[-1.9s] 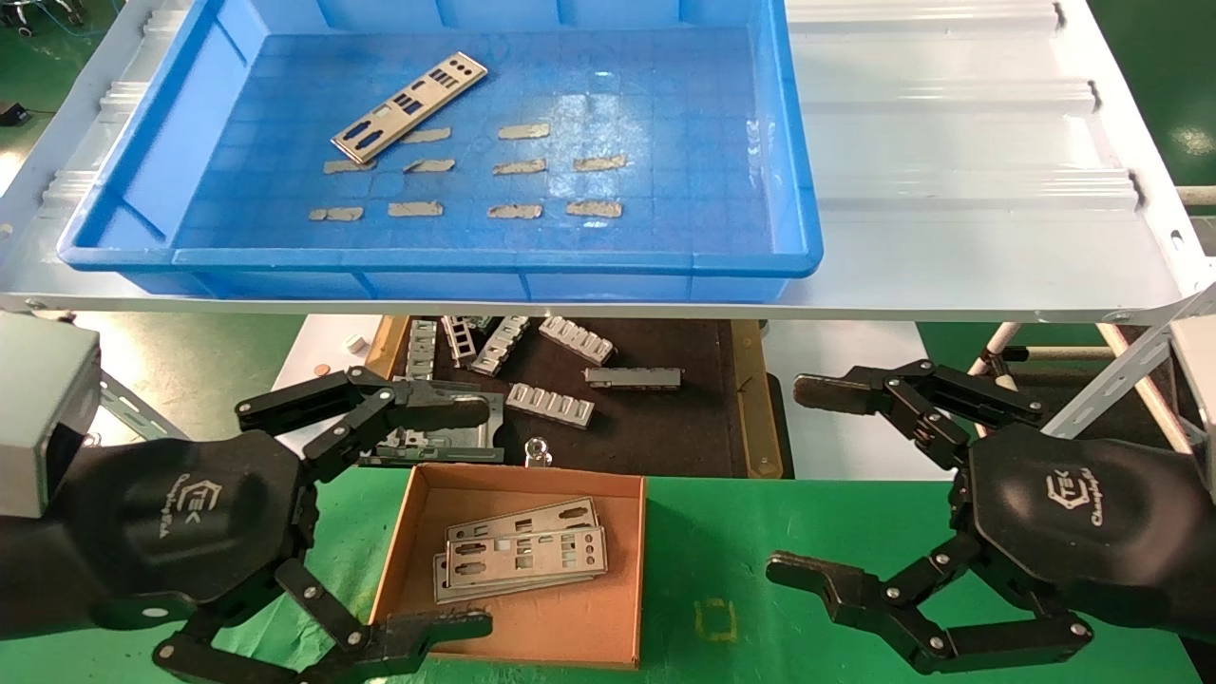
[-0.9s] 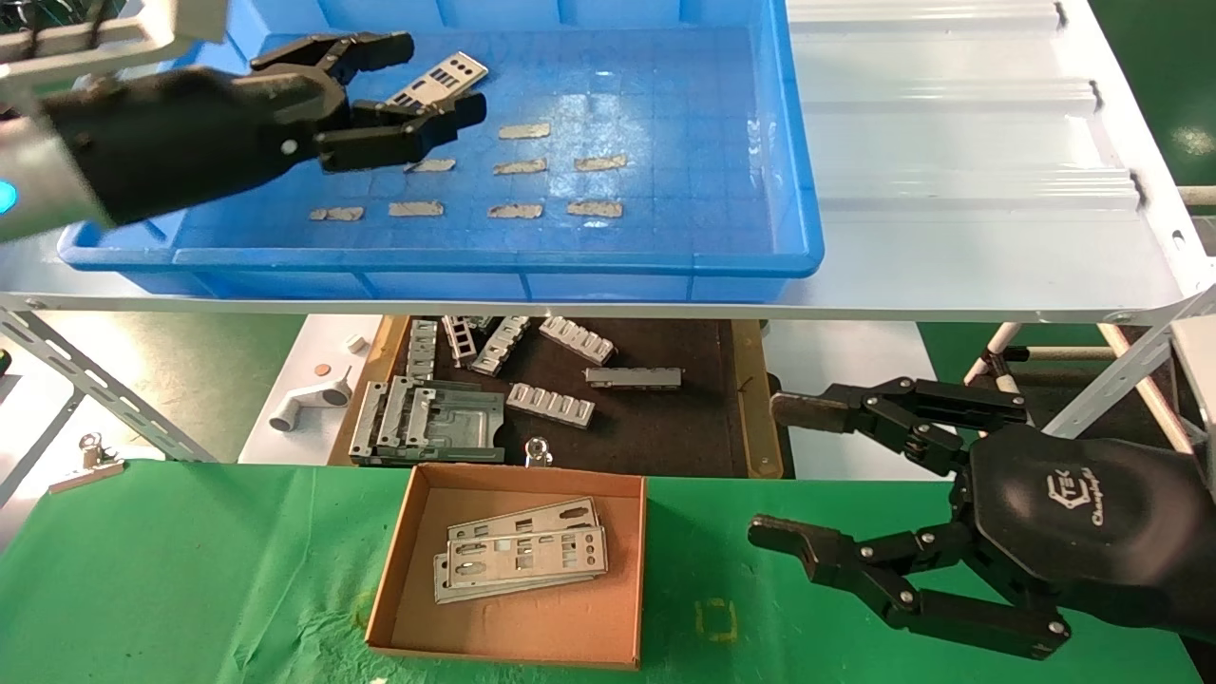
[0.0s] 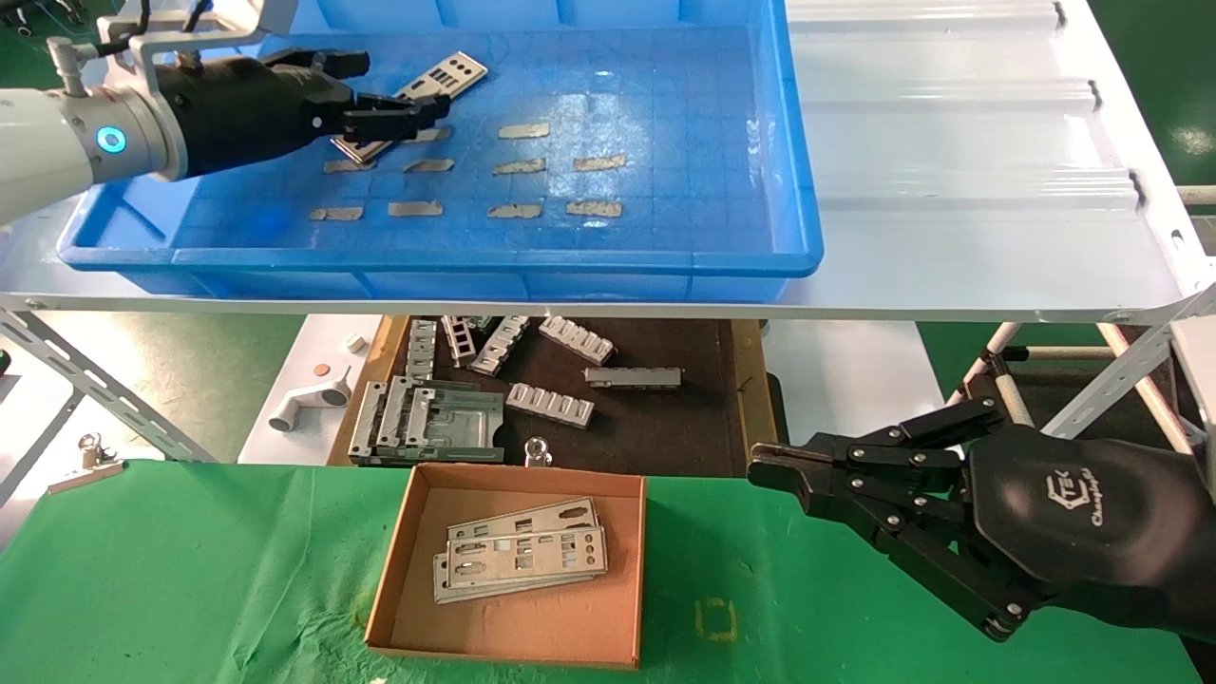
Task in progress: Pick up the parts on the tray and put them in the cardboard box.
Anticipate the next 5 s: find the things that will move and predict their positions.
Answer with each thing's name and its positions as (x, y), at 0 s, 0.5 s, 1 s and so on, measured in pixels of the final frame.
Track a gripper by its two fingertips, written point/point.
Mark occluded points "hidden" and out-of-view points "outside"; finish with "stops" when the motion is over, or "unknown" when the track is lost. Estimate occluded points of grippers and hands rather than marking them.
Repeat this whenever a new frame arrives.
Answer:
metal I/O shield plate: (408, 106) (408, 106) (410, 108) (410, 108) (426, 63) (458, 174) (476, 448) (489, 568) (516, 554) stops
left gripper: (369, 63)/(450, 105) (384, 71)/(458, 112) (403, 80)/(454, 108) (408, 80)/(446, 100) (427, 24)/(461, 55) (472, 137)/(484, 194) (486, 408)/(497, 487) (515, 540)/(515, 601) (539, 530)/(538, 580) (540, 521)/(543, 576) (527, 499)/(530, 588)

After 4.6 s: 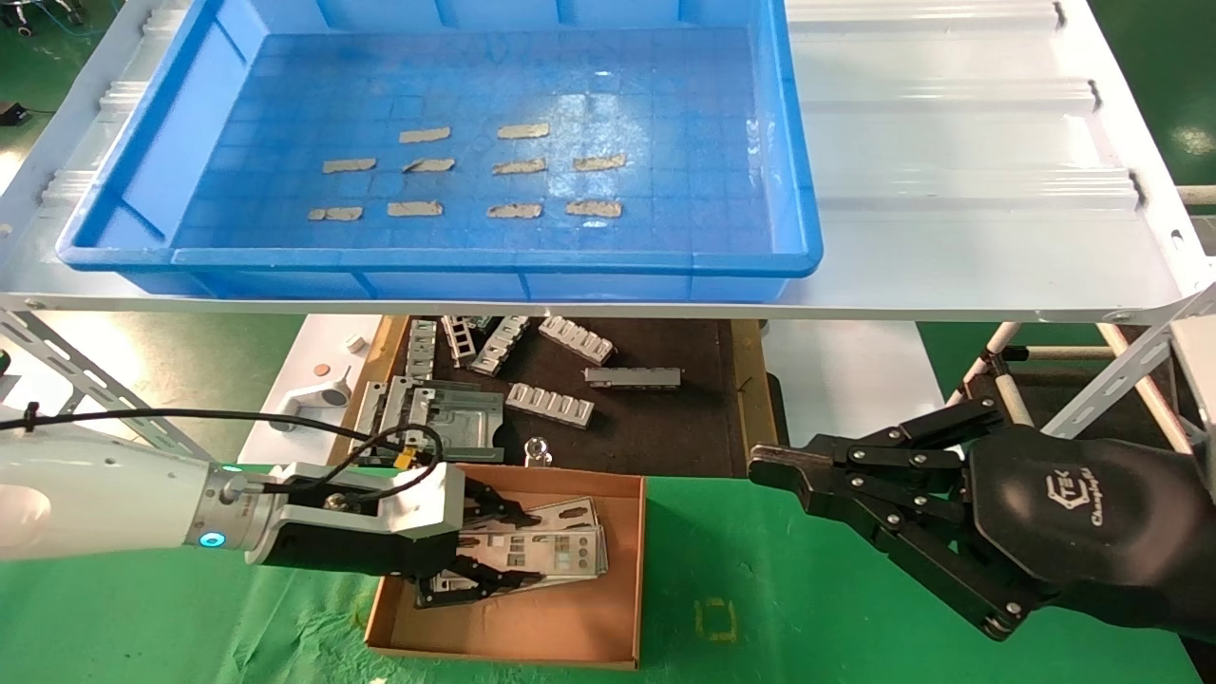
left gripper: (540, 521)/(543, 578) (524, 494)/(526, 591) (536, 445)/(547, 562) (524, 407)/(543, 543) (505, 395)/(517, 566) (484, 420)/(484, 648) (486, 414)/(488, 631) stops
right gripper: (751, 458)/(749, 469) (751, 458)/(749, 469) (754, 445)/(745, 486) (768, 410)/(747, 524) (788, 393)/(762, 559) stops

